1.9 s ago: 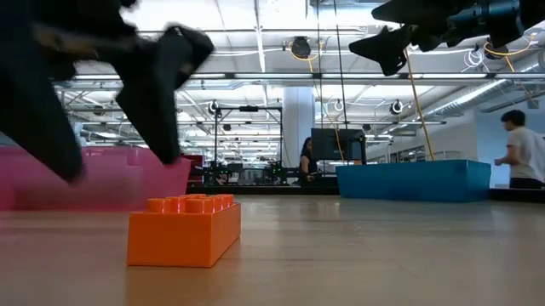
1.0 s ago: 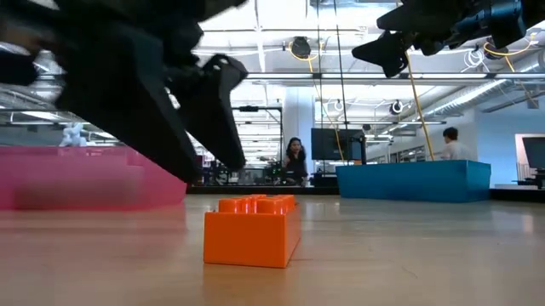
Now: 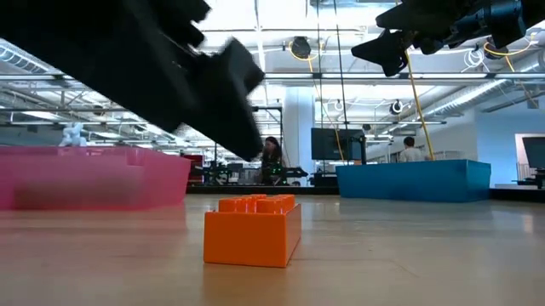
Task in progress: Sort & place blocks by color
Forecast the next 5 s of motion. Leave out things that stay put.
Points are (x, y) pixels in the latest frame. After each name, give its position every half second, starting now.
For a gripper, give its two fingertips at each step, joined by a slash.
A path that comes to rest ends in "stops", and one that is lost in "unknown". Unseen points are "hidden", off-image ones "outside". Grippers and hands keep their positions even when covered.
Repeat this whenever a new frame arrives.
orange toy brick: (252, 230) (301, 224) (327, 204) (325, 202) (325, 202) (331, 202) (344, 202) (381, 203) (393, 204) (402, 193) (422, 166)
robot's left gripper: (246, 154)/(171, 124) (288, 210)/(244, 211) (327, 186)/(322, 192) (289, 100)/(282, 93) (276, 201)/(269, 211) (312, 181)/(312, 184) (305, 196)/(304, 203) (339, 177)/(345, 179) (323, 118)/(332, 115) (313, 5)/outside outside
robot's right gripper: (375, 22)/(356, 49) (375, 22)/(356, 50) (376, 25)/(357, 52) (373, 59)/(361, 77) (371, 52)/(357, 73) (365, 42)/(351, 64) (368, 49)/(354, 72) (380, 71)/(364, 89) (410, 101)/(380, 115) (415, 171)/(379, 174) (404, 201)/(383, 194)

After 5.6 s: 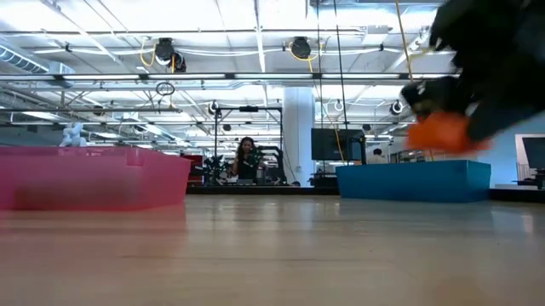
robot's right gripper: (445, 139)/(423, 142) outside outside outside outside outside outside/(523, 152) outside outside outside outside

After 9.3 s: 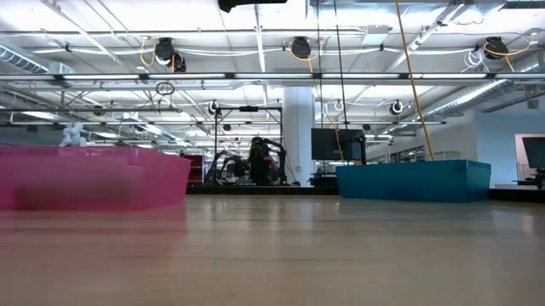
robot's left gripper: outside outside outside outside outside (286, 3)/outside (281, 41)/(288, 28) (282, 66)/(286, 53) (252, 60)/(253, 52) (193, 64)/(193, 64) (165, 80)/(165, 80)
robot's right gripper: outside outside outside outside (498, 54)/(462, 54) (370, 60)/(364, 62) (387, 85)/(384, 88) (389, 77)/(386, 83) (398, 82)/(397, 84) (417, 94)/(417, 94) (418, 109)/(418, 109)

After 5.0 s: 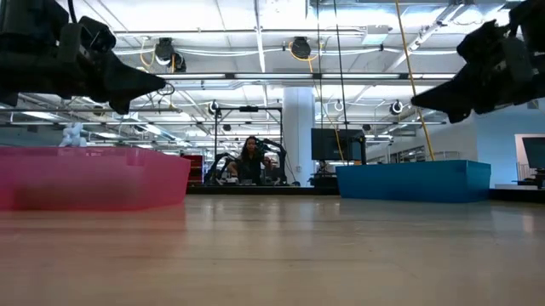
robot's left gripper: (165, 80)/(165, 80) (164, 89)/(164, 89) (151, 87)/(151, 87) (141, 85)/(141, 85) (131, 90)/(131, 90) (129, 98)/(128, 98) (127, 100)/(127, 100) (128, 99)/(126, 98) (131, 92)/(127, 90) stops
robot's right gripper: (418, 109)/(418, 109) (420, 108)/(420, 108) (424, 100)/(424, 100) (424, 101)/(424, 101) (425, 104)/(425, 104) (428, 103)/(428, 103) (434, 103)/(434, 103) (431, 105)/(431, 105) stops

